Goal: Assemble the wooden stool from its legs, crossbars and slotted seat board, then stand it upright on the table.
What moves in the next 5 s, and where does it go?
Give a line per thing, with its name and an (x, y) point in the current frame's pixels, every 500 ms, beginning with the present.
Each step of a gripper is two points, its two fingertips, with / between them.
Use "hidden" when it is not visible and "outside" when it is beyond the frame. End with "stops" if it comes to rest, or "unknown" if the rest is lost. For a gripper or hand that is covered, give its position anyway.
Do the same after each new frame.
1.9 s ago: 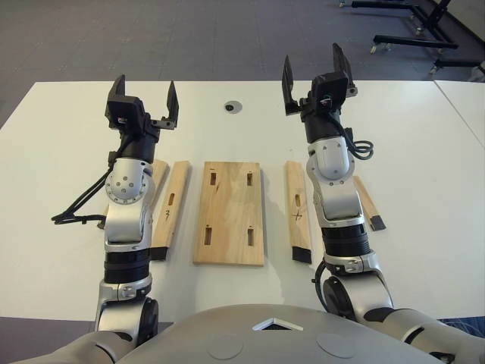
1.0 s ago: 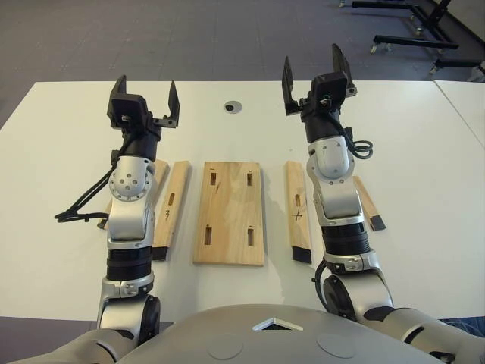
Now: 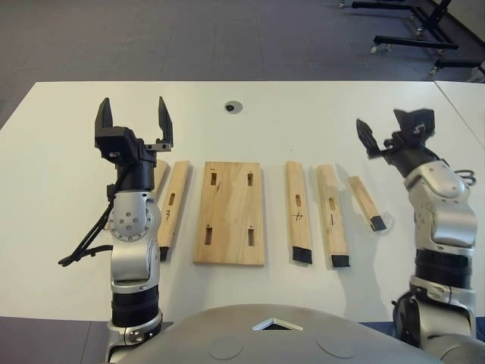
short wooden crossbar: (368, 203) (368, 203) (366, 204) (362, 170) (334, 139) (270, 121) (206, 102) (210, 107) (208, 108) (205, 110) (174, 127)
left gripper: (107, 97)/(161, 96) (102, 102)/(156, 99) (95, 103)/(150, 97) (81, 110)/(132, 98) (91, 111)/(138, 95) (148, 104)/(185, 88) (205, 97)/(233, 81) (203, 94)/(221, 81) (202, 93)/(215, 84) (200, 93)/(211, 85) (173, 107)/(182, 106)
right gripper: (358, 119)/(394, 109) (358, 195)/(390, 187) (357, 211)/(377, 205) (355, 179)/(372, 174) (332, 151)/(345, 146) (274, 139)/(287, 129) (217, 127)/(229, 111) (218, 129)/(229, 115) (218, 131)/(228, 116) (227, 129)/(249, 103) (266, 102)/(297, 87)

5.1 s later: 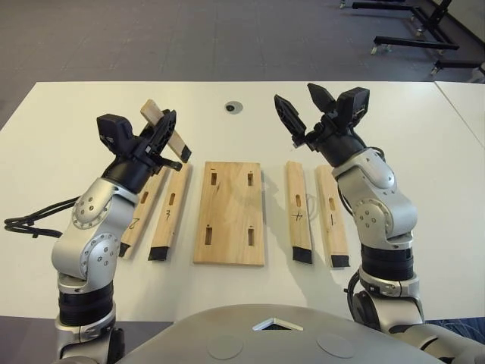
short wooden crossbar: (166, 131) (126, 164) (130, 181) (131, 179) (133, 181) stops
left gripper: (166, 111)/(175, 111) (124, 145)/(133, 146) (127, 163)/(135, 163) (129, 161)/(137, 161) (131, 162)/(139, 162) stops
right gripper: (275, 95)/(308, 83) (279, 101)/(314, 93) (273, 106)/(308, 97) (271, 108)/(305, 99) (273, 108)/(307, 98) (273, 107)/(307, 98) (272, 107)/(306, 98) stops

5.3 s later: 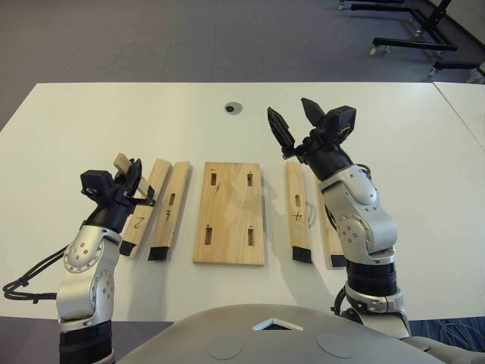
left gripper: (132, 159)/(139, 159) (132, 161)/(140, 161) (132, 163)/(140, 163) (131, 165)/(143, 165) (126, 155)/(149, 156) (123, 96)/(149, 101) (123, 75)/(148, 80) (130, 113)/(152, 117) (109, 94)/(135, 97) (89, 75)/(118, 77) (95, 74)/(124, 77)
right gripper: (268, 107)/(302, 98) (267, 107)/(300, 98) (265, 106)/(299, 97) (265, 106)/(298, 97) (267, 106)/(299, 96) (264, 103)/(297, 94) (258, 99)/(291, 89) (260, 90)/(293, 80) (274, 86)/(308, 77) (288, 83)/(323, 75) (299, 77)/(336, 74)

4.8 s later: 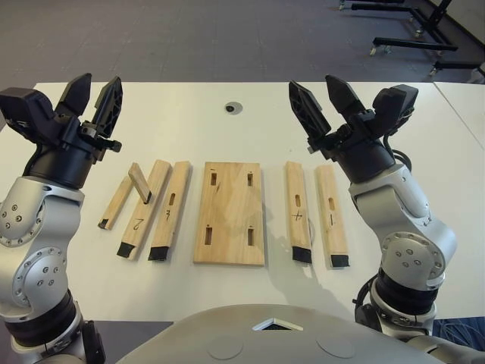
short wooden crossbar: (140, 184) (140, 184) (140, 184) (140, 184) (140, 184) (136, 181) (121, 122) (143, 62) (183, 64) (197, 75) (213, 93)
wooden leg marked 2: (144, 209) (144, 209) (144, 209) (144, 209) (144, 209) (142, 206) (147, 152) (202, 99) (252, 100) (268, 110) (274, 116)
left gripper: (90, 74)/(119, 76) (94, 123)/(121, 127) (105, 185)/(130, 194) (125, 208)/(148, 220) (127, 219)/(151, 226) (125, 222)/(148, 224) (131, 175)/(154, 175) (172, 139)/(194, 146) (208, 146)/(226, 161) (217, 155)/(235, 173) (209, 152)/(227, 170)
right gripper: (291, 80)/(327, 75) (301, 78)/(338, 74) (303, 85)/(340, 81) (301, 94)/(338, 91) (297, 92)/(334, 87) (294, 89)/(330, 82) (294, 82)/(328, 76) (303, 72)/(307, 68) (291, 66)/(274, 63) (289, 54)/(274, 49) (285, 70)/(279, 60)

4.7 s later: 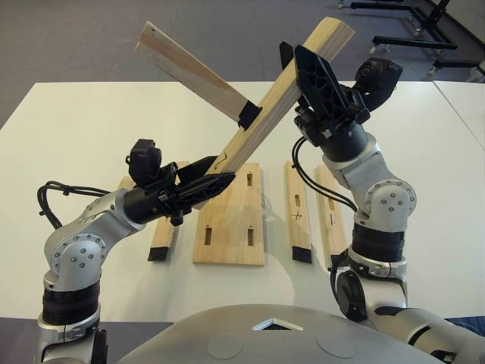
short wooden crossbar: (199, 75) (223, 105) (235, 126) (228, 134) (228, 136) (228, 144) (231, 153) (241, 160) (246, 162) (246, 162) (241, 158)
wooden leg marked 2: (271, 111) (276, 119) (278, 125) (272, 132) (271, 135) (271, 140) (274, 149) (284, 162) (290, 167) (289, 167) (283, 160)
slotted wooden seat board: (230, 213) (230, 213) (230, 213) (230, 213) (230, 213) (229, 216) (229, 223) (229, 231) stops
left gripper: (218, 156)/(236, 175) (202, 149)/(221, 166) (193, 147)/(214, 164) (195, 151)/(217, 168) (196, 152)/(217, 170) (197, 154)/(219, 172) (199, 157)/(221, 175) (196, 160)/(219, 176) (182, 159)/(209, 173) (194, 175)/(219, 194) (215, 189)/(235, 216)
right gripper: (296, 46)/(282, 42) (278, 85)/(278, 72) (265, 111)/(272, 93) (258, 121)/(264, 102) (259, 124)/(263, 104) (258, 129)/(262, 110) (262, 139)/(264, 121) (283, 170)/(287, 147) (303, 184)/(312, 162) (297, 207)/(303, 182) (276, 220)/(278, 193)

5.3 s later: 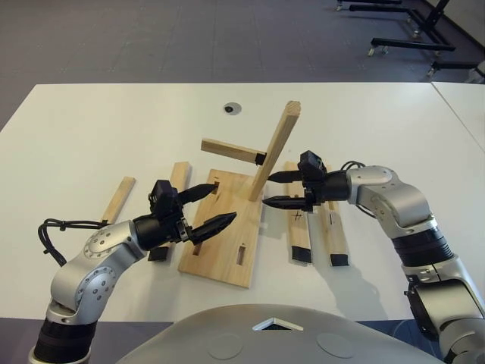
wooden leg marked 2: (275, 151) (271, 143) stops
wooden leg marked 1: (332, 215) (332, 215) (332, 215) (331, 215) (329, 212) (337, 172) (339, 89) (283, 64) (218, 100) (203, 130) (199, 135)
left gripper: (218, 185)/(236, 213) (215, 187)/(235, 214) (196, 176)/(223, 198) (176, 167)/(210, 183) (165, 159)/(202, 172) (152, 142)/(192, 153) (142, 97)/(184, 109) (185, 74)/(219, 102) (227, 107)/(247, 142) (242, 118)/(248, 143) (239, 124)/(243, 145)
right gripper: (262, 201)/(268, 178) (251, 176)/(259, 153) (287, 161)/(303, 142) (312, 177)/(333, 163) (317, 215)/(339, 207) (327, 183)/(348, 179) (328, 111)/(350, 104) (285, 110)/(303, 89) (242, 164)/(252, 136) (232, 185)/(239, 158) (230, 189)/(236, 162)

